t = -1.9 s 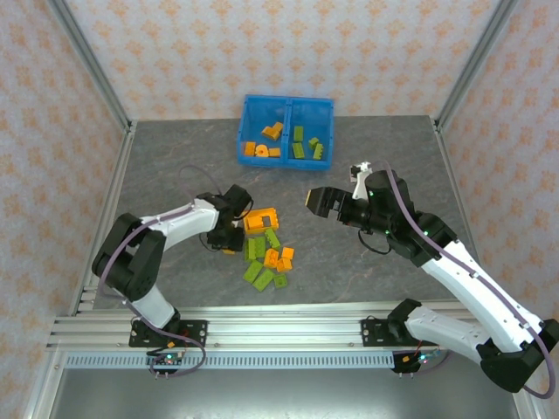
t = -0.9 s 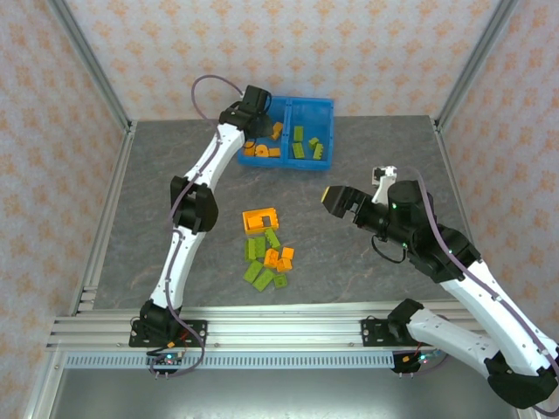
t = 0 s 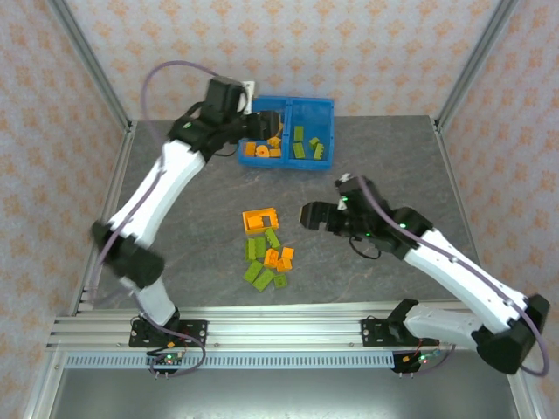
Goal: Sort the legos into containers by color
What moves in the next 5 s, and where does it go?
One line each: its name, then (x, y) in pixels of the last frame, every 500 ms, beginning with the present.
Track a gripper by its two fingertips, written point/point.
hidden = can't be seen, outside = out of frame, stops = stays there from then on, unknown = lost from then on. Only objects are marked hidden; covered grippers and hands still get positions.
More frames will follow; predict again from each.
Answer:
orange lego brick: (284, 264) (284, 264) (284, 262) (286, 256) (289, 236) (274, 173) hidden (251, 147) stops
robot's left gripper: (252, 121)/(274, 121) (207, 190)/(237, 197) (201, 191)/(234, 199) (201, 194)/(234, 201) (212, 197)/(242, 208) (211, 196)/(239, 217) (199, 193)/(230, 211) (199, 192)/(230, 211) (207, 193)/(236, 215) (223, 199)/(246, 224) (221, 198)/(244, 223)
robot's right gripper: (305, 215)/(335, 219) (281, 257)/(305, 253) (281, 264)/(298, 263) (282, 264)/(292, 264) (293, 238)/(301, 238) (272, 165)/(280, 166) (249, 140)/(256, 142) (246, 135)/(262, 140) (267, 145)/(287, 148) (283, 240)/(309, 240) (281, 248)/(300, 248)

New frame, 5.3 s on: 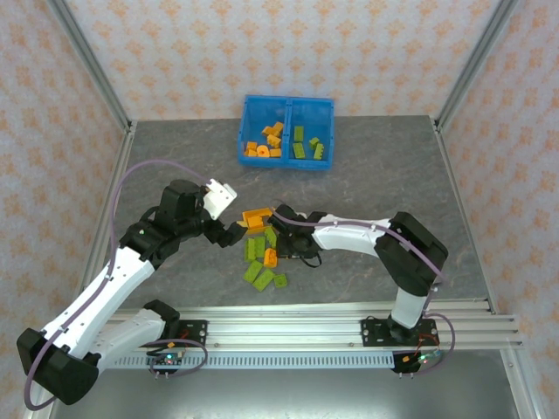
long green lego brick: (250, 250) (250, 250) (250, 250) (250, 250) (250, 250) (250, 250) (250, 250) hidden hidden hidden (238, 250)
robot's left gripper: (221, 198)/(245, 223) (226, 200)/(248, 226) (220, 199)/(243, 225) (192, 190)/(225, 204) (182, 186)/(217, 195) (195, 189)/(229, 195) (254, 240)/(280, 244) (261, 256)/(282, 261) (266, 259)/(280, 262) (275, 228)/(286, 230) (269, 138)/(280, 138)
robot's right gripper: (283, 251)/(299, 251) (295, 232)/(304, 233) (264, 152)/(273, 154) (253, 128)/(261, 130) (250, 118)/(269, 121) (276, 110)/(305, 112) (324, 185)/(359, 185) (327, 190)/(362, 191) (328, 189)/(363, 191) (334, 187)/(369, 190) (326, 201)/(355, 205)

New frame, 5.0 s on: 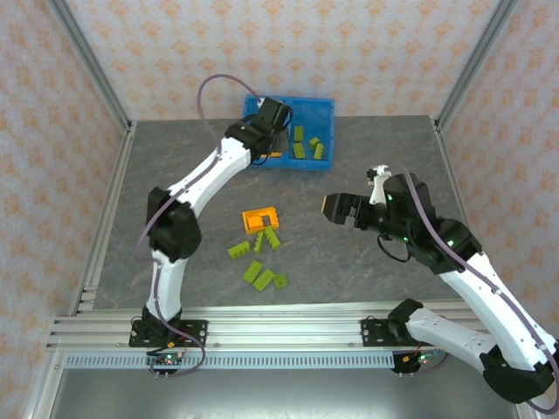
orange lego window frame: (260, 220) (260, 220) (260, 220) (260, 220) (260, 219) (266, 218) (269, 219) (269, 207) (269, 153) (266, 111) (265, 121)
orange lego brick: (255, 223) (255, 223) (255, 223) (255, 223) (256, 222) (261, 220) (267, 220) stops
robot's left gripper: (269, 138)/(280, 138) (261, 121)/(271, 119) (250, 111)/(268, 107) (221, 163)/(239, 158) (234, 221)/(246, 217) (240, 219)/(248, 217) (247, 223)/(258, 222) (252, 219)/(252, 219) (241, 135)/(242, 135) (249, 122)/(252, 121) (245, 111)/(259, 106)
robot's right gripper: (326, 202)/(355, 205) (329, 203)/(357, 209) (329, 203)/(357, 210) (321, 202)/(348, 209) (311, 202)/(338, 208) (313, 204)/(340, 210) (314, 203)/(342, 210) (315, 203)/(343, 211) stops

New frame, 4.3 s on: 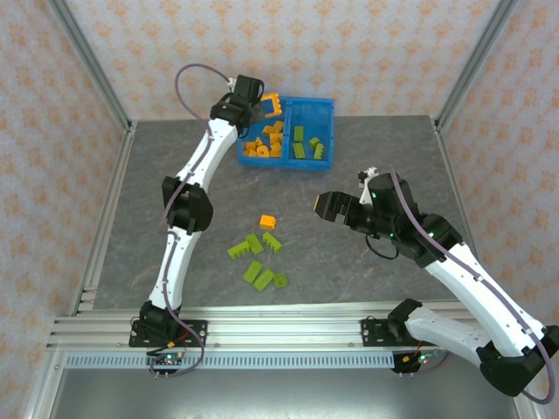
orange lego window frame: (266, 107) (265, 117) (264, 128) (264, 130) (264, 130) (264, 130) hidden (264, 130) stops
orange lego brick: (267, 222) (267, 222) (267, 222) (267, 222) (267, 222) hidden hidden (265, 146) stops
robot's left gripper: (247, 111)/(248, 111) (244, 117)/(257, 112) (244, 148)/(260, 146) (252, 214)/(280, 219) (263, 218)/(274, 221) (261, 146)/(273, 147) (260, 128)/(272, 128) (249, 121)/(272, 120) (201, 157)/(234, 163) (200, 208)/(230, 221) (215, 223)/(235, 247)
robot's right gripper: (319, 203)/(346, 212) (320, 204)/(347, 212) (314, 204)/(342, 213) (311, 205)/(339, 213) (314, 204)/(342, 212) (315, 204)/(342, 213) (321, 205)/(348, 214) (319, 210)/(348, 216) (275, 246)/(301, 230) (270, 249)/(281, 239) (274, 242)/(278, 239)

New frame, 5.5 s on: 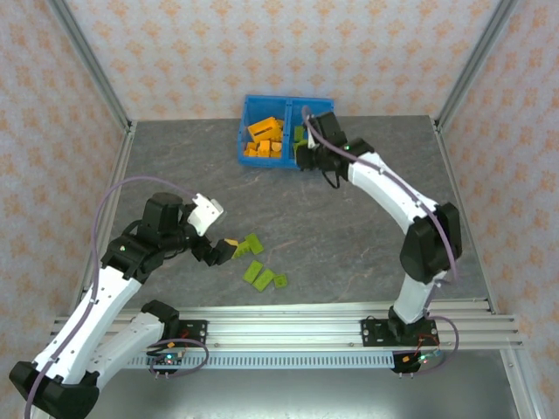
long green lego brick: (238, 250) (238, 250) (238, 250) (238, 250) (238, 250) hidden hidden hidden (315, 152) stops
robot's left gripper: (214, 217)/(235, 242) (206, 208)/(232, 232) (206, 207)/(233, 222) (226, 230)/(247, 254) (232, 241)/(245, 264) (239, 255)/(242, 260) (250, 224)/(253, 229) (296, 134)/(301, 136) (306, 140)/(316, 140) (301, 125)/(316, 126) (223, 163)/(242, 168)
robot's right gripper: (301, 158)/(306, 158) (302, 139)/(307, 140) (300, 134)/(312, 136) (314, 149)/(337, 150) (322, 184)/(349, 182) (326, 196)/(352, 193) (319, 217)/(341, 213) (325, 210)/(348, 210) (331, 207)/(355, 210) (330, 211)/(355, 214) (281, 240)/(309, 230)

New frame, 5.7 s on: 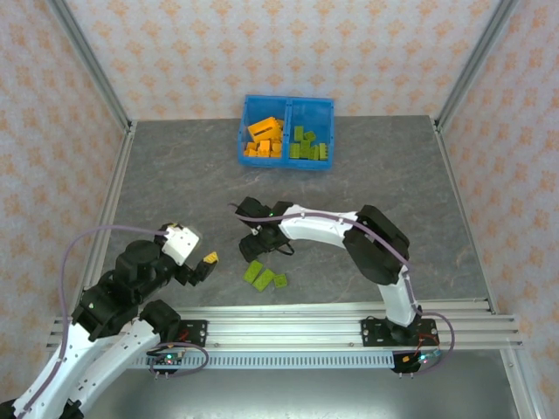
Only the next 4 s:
robot's left gripper: (187, 229)/(214, 251) (196, 234)/(219, 263) (218, 225)/(238, 256) (222, 205)/(245, 232) (225, 203)/(251, 225) (224, 230)/(249, 236) (240, 262)/(261, 268) (245, 263)/(257, 267) (259, 235)/(267, 237)
robot's right gripper: (251, 253)/(272, 241) (258, 246)/(266, 243) (293, 178)/(301, 178) (310, 117)/(317, 119) (305, 113)/(320, 116) (304, 107)/(329, 113) (304, 153)/(331, 158) (304, 151)/(330, 157) (311, 165)/(337, 170)

